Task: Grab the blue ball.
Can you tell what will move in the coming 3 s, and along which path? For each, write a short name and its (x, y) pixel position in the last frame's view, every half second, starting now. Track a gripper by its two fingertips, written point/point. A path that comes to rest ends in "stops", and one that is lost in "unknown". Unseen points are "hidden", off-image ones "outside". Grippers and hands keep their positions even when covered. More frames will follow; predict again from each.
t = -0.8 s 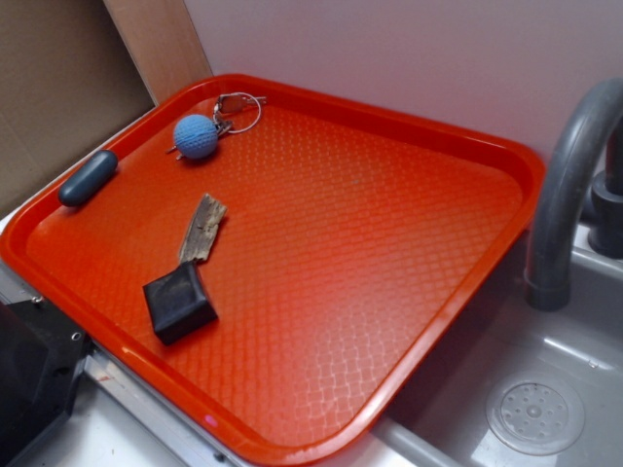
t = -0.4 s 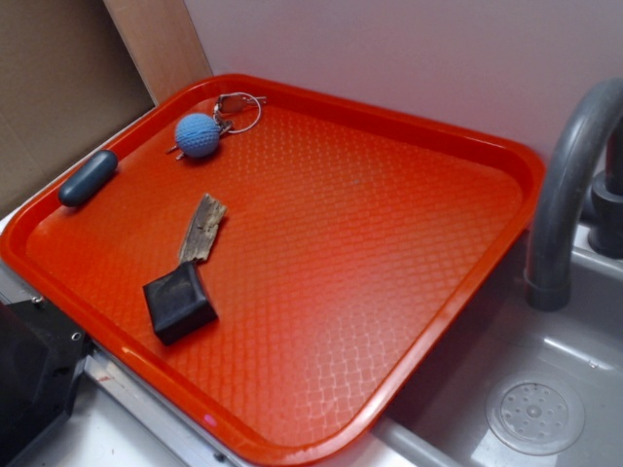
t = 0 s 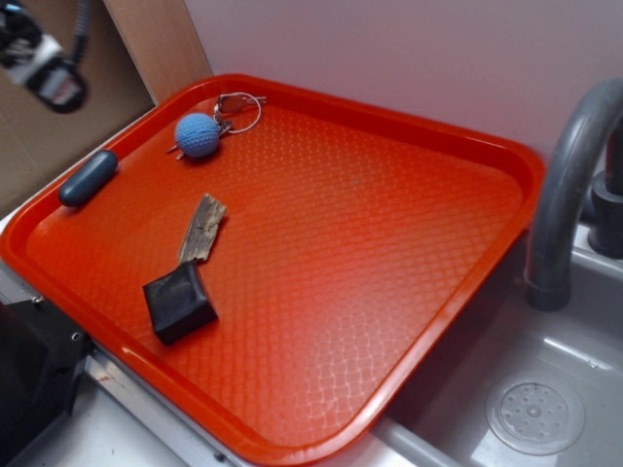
blue ball: (197, 135) (197, 135) (197, 135) (197, 135) (197, 135) (196, 129) (187, 119)
robot's right gripper: (33, 45)/(73, 86) (51, 42)/(94, 81) (129, 66)/(170, 97) (177, 91)/(212, 119) (197, 112)/(232, 141) (197, 120)/(228, 145) (200, 123)/(227, 144)

